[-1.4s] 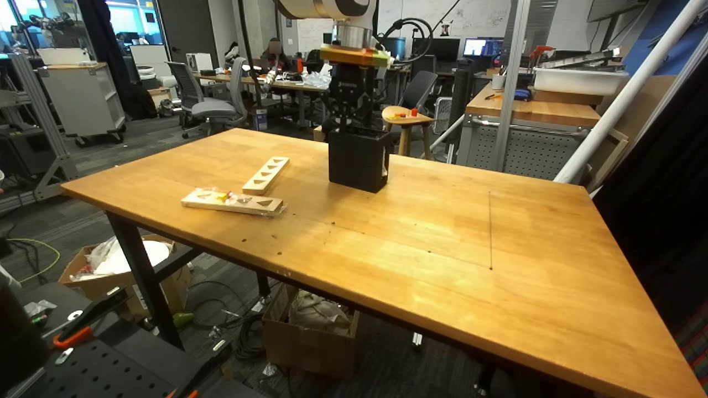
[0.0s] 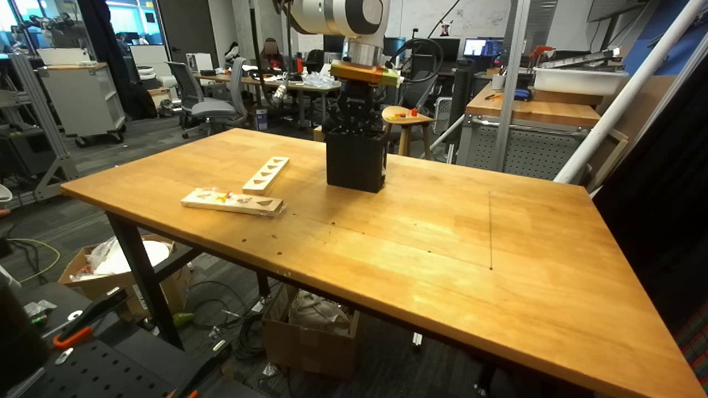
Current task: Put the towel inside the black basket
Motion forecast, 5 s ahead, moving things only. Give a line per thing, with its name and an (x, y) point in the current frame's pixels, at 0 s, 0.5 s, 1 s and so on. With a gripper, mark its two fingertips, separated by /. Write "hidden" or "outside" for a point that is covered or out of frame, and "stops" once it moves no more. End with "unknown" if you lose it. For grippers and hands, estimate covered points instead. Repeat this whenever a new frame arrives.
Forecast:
gripper: (349, 150)/(349, 150) (350, 157)/(349, 157) (349, 165)/(349, 165) (351, 163)/(351, 163) (351, 151)/(351, 151) (357, 147)/(356, 147) (371, 147)/(370, 147) (373, 146)/(373, 146) (372, 150)/(371, 149) (367, 155)/(367, 155) (360, 161)/(360, 161)

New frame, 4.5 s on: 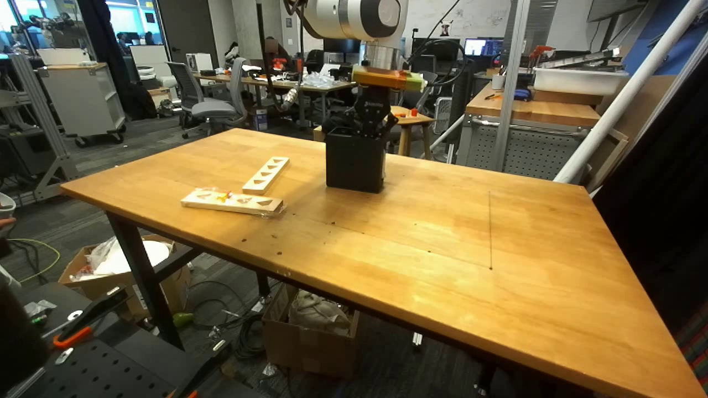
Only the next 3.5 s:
gripper: (367, 155)/(367, 155) (360, 161)/(360, 161) (359, 162)/(359, 162) (353, 169)/(353, 169) (354, 167)/(353, 166) (360, 145)/(359, 145) (371, 121)/(371, 121) (379, 111)/(369, 111)

